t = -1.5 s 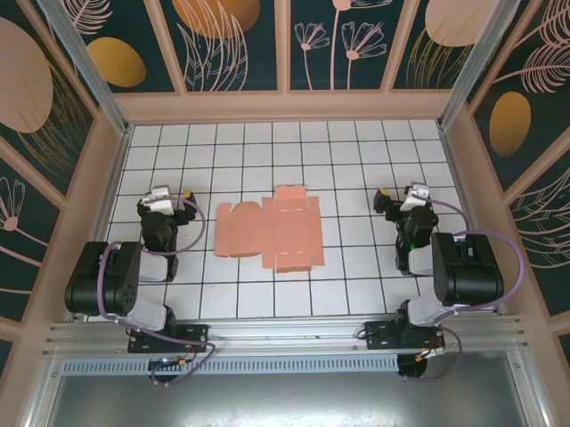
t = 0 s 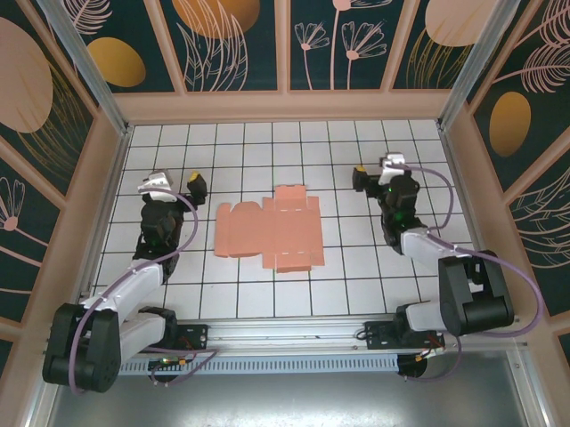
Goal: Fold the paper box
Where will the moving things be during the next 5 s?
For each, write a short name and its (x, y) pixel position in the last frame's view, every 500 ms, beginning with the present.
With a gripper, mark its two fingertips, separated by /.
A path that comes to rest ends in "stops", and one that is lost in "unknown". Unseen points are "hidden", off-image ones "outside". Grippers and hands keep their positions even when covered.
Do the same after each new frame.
robot's left gripper: (163, 180)/(194, 173) (211, 217)/(232, 207) (227, 218)/(248, 206) (242, 176)/(264, 168) (226, 163)/(251, 156) (233, 182)/(252, 179) (251, 196)/(265, 193) (240, 213)/(255, 207) (242, 208)/(256, 203) (263, 221)/(269, 220) (262, 220)/(267, 219)
robot's right gripper: (361, 167)/(393, 166) (305, 171)/(329, 159) (303, 177)/(326, 167) (328, 182)/(353, 177) (314, 191)/(330, 186) (308, 195)/(321, 190) (309, 211)/(324, 209) (295, 223)/(309, 223) (310, 197)/(324, 199) (320, 220)/(332, 228) (311, 219)/(320, 226)

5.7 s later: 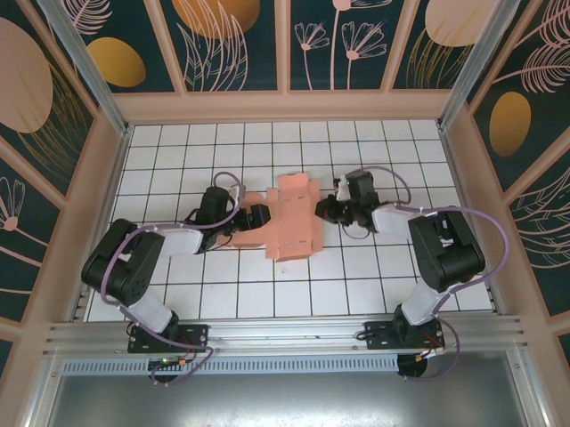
pink paper box: (275, 218) (305, 208) (309, 202) (307, 201) (304, 200) (303, 197) (305, 192) (305, 193) (302, 195) (295, 196) (290, 198)
robot's left gripper: (252, 217)/(269, 213) (249, 210)/(270, 207) (250, 211)/(271, 207) (250, 210)/(272, 207) (265, 203)/(286, 200) (266, 204)/(287, 201) (263, 203)/(285, 200) (261, 205)/(283, 202) (261, 191)/(284, 189) (269, 167)/(287, 168) (267, 170)/(279, 173)
robot's right gripper: (315, 211)/(315, 211) (342, 197)/(343, 197) (344, 194)/(344, 194) (335, 193)/(341, 191) (334, 190)/(348, 192) (341, 202)/(341, 202) (341, 190)/(341, 190) (341, 193)/(342, 193) (338, 191)/(338, 191) (336, 190)/(336, 190) (328, 190)/(328, 190)

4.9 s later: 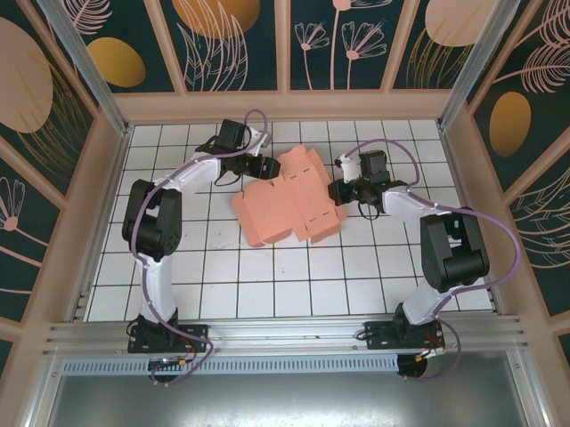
robot's left gripper: (266, 168)/(278, 170) (264, 174)/(276, 177) (270, 178)/(277, 180) (275, 180)/(277, 181) (275, 190)/(277, 192) (278, 193)/(280, 195) (285, 190)/(287, 193) (276, 178)/(285, 186) (260, 166)/(270, 169) (275, 178)/(281, 181) (285, 187)/(290, 191)

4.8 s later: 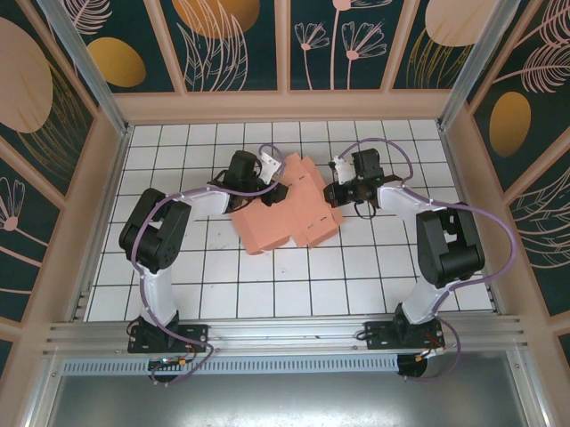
robot's left gripper: (282, 186)/(287, 190) (285, 195)/(290, 199) (283, 193)/(292, 198) (281, 187)/(286, 188) (281, 194)/(285, 195) (280, 201)/(285, 201) (274, 182)/(287, 183) (279, 138)/(298, 136) (290, 146)/(307, 145) (297, 157)/(311, 157) (304, 175)/(315, 175)

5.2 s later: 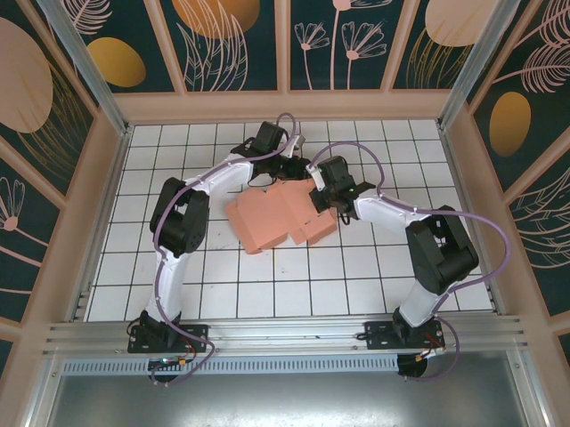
pink paper box: (282, 208) (283, 207) (285, 207) (287, 205) (290, 211) (294, 212) (293, 215) (292, 218) (292, 221) (294, 224) (295, 225)
robot's left gripper: (305, 174)/(314, 174) (307, 175)/(315, 174) (282, 158)/(300, 157) (243, 164)/(266, 159) (226, 166)/(251, 157) (213, 168)/(237, 158) (215, 168)/(238, 158) (232, 168)/(248, 160) (246, 176)/(255, 172) (255, 195)/(263, 191) (260, 197)/(268, 195)
robot's right gripper: (319, 192)/(319, 192) (321, 193)/(321, 192) (321, 192)/(321, 192) (324, 191)/(325, 191) (320, 192)/(320, 191) (313, 184)/(313, 184) (303, 193)/(303, 192) (301, 195)/(301, 195) (301, 196)/(301, 195) (306, 195)/(306, 194) (306, 195)/(306, 195)

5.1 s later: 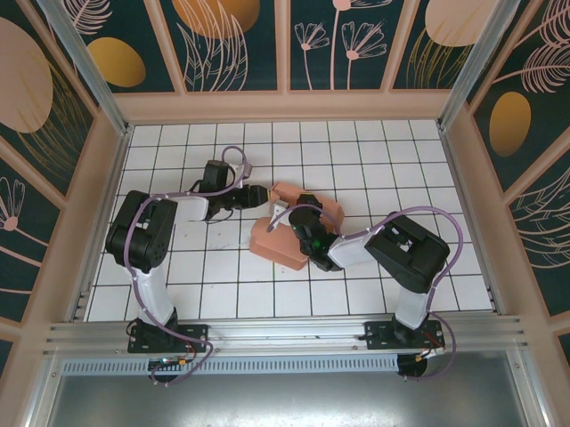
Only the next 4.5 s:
pink paper box: (295, 225) (294, 227) (293, 228) (292, 227) (291, 224) (290, 224) (289, 225) (287, 225) (284, 224) (281, 223)
robot's right gripper: (306, 195)/(306, 195) (305, 195)/(305, 195) (304, 196)/(304, 196) (303, 197)/(303, 196) (298, 195)/(298, 195) (296, 196)/(296, 196) (295, 196)/(296, 196) (295, 195)/(295, 195) (287, 204)/(292, 190) (280, 201)/(295, 185)

